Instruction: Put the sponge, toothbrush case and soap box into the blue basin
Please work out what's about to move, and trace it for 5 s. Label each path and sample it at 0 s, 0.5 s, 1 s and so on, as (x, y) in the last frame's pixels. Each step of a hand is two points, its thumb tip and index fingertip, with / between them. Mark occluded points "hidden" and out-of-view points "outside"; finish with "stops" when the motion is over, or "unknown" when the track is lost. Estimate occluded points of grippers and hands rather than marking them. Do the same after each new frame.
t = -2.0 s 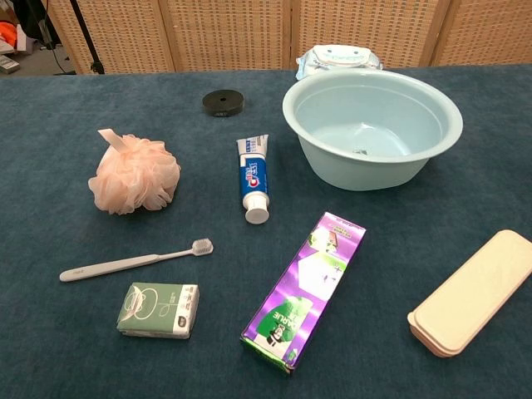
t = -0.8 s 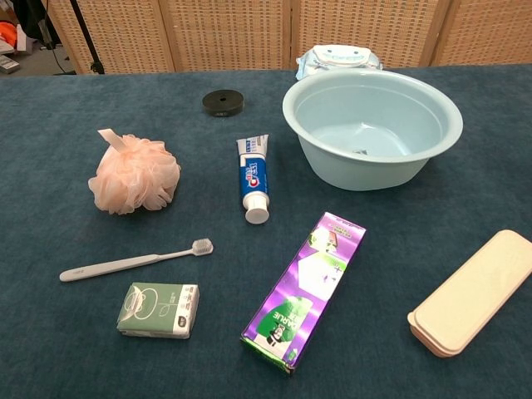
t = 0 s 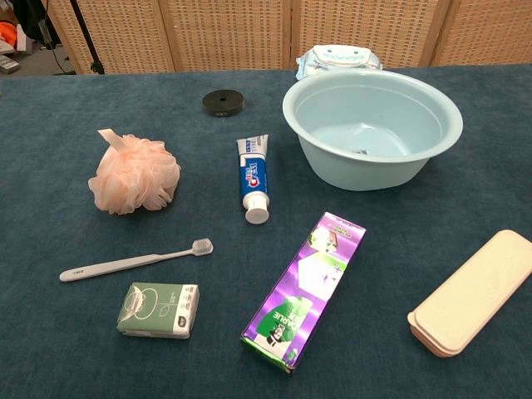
pink mesh bath sponge: (135, 174) (135, 174) (135, 174) (137, 173) (137, 165) (129, 116) (157, 42) (241, 18) (321, 33) (348, 60) (346, 116)
left robot hand: outside (15, 177)/(71, 101) (72, 195)/(122, 127) (105, 210)/(151, 144) (110, 182)/(133, 138) (101, 127)/(115, 88) (123, 51)/(139, 22) (207, 25)/(223, 0) (289, 42)/(304, 4) (317, 63)/(332, 18) (292, 81)/(314, 11)

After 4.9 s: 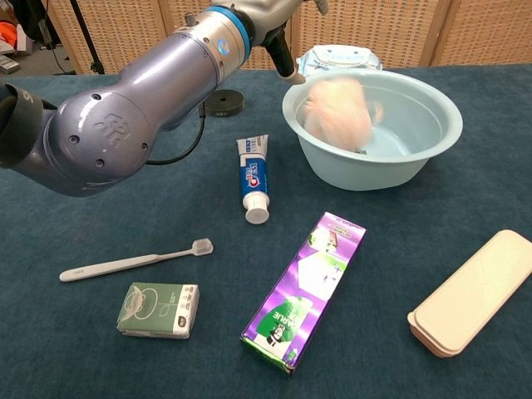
pink mesh bath sponge: (338, 115) (376, 124) (398, 129) stops
left robot hand: (303, 81)/(323, 12) (249, 83)/(279, 7) (148, 88)/(192, 8) (41, 140)/(59, 63) outside outside outside outside outside outside outside
right robot hand: outside outside outside outside outside outside outside (520, 340)/(437, 242) (502, 342)/(422, 249) (498, 344)/(426, 263) (490, 340)/(446, 288)

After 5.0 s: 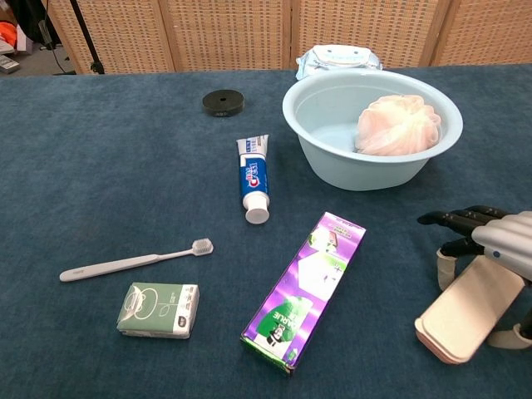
pale pink toothbrush case: (477, 295) (488, 294) (494, 286) (503, 241) (511, 178) (473, 144) (422, 119) (385, 110) (365, 110) (350, 114) (352, 115)
right robot hand: (490, 340)/(446, 288) (491, 334)/(457, 286) (495, 325)/(461, 277) (505, 277)/(472, 233) (515, 211)/(483, 171) (477, 176)/(447, 136) (424, 148)/(398, 109) (385, 134)/(361, 98) (373, 128)/(343, 90) (395, 119)/(346, 58) (467, 138)/(406, 61)

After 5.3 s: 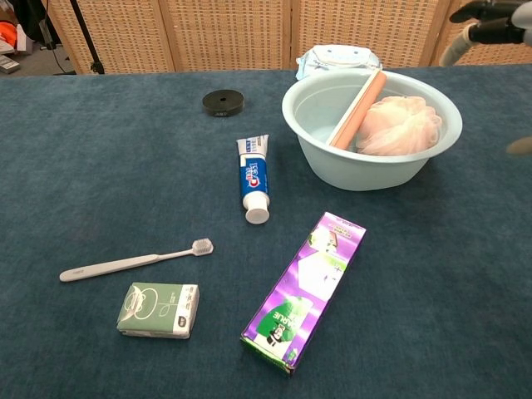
left robot hand: outside outside outside outside outside (0, 256)/(61, 162) (29, 283)/(99, 186) (75, 318)/(152, 223) (112, 330)/(177, 251) (139, 337)/(191, 272) (156, 338)/(190, 288)
right robot hand: (510, 150)/(443, 63) (530, 229)/(511, 138) outside outside outside outside outside outside outside outside outside

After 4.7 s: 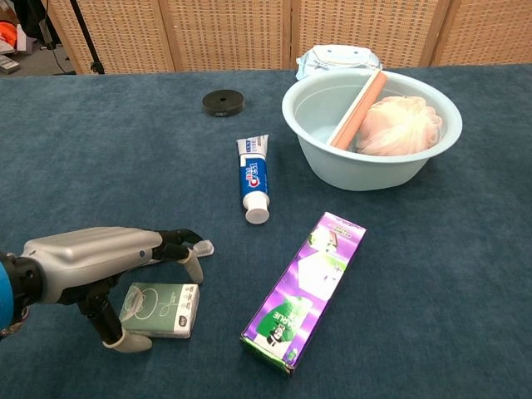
green and white soap box: (159, 310) (149, 300) (137, 239) (138, 164) (167, 96) (249, 54) (313, 58) (353, 86) (326, 114) (321, 116) (319, 117)
left robot hand: (149, 344)/(198, 280) (156, 324)/(183, 280) (147, 260)/(168, 220) (149, 182)/(166, 144) (178, 112)/(191, 75) (259, 70)/(270, 32) (322, 72)/(332, 37) (362, 101)/(373, 67) (360, 110)/(381, 47) (261, 77)/(294, 15) (128, 95)/(172, 34)

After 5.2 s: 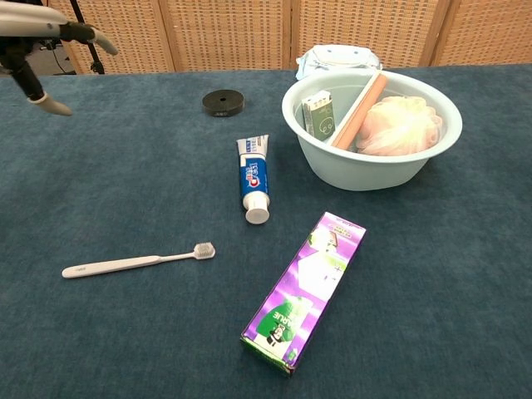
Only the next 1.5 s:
left robot hand: (68, 113)/(116, 52) (0, 162)/(6, 86) outside outside

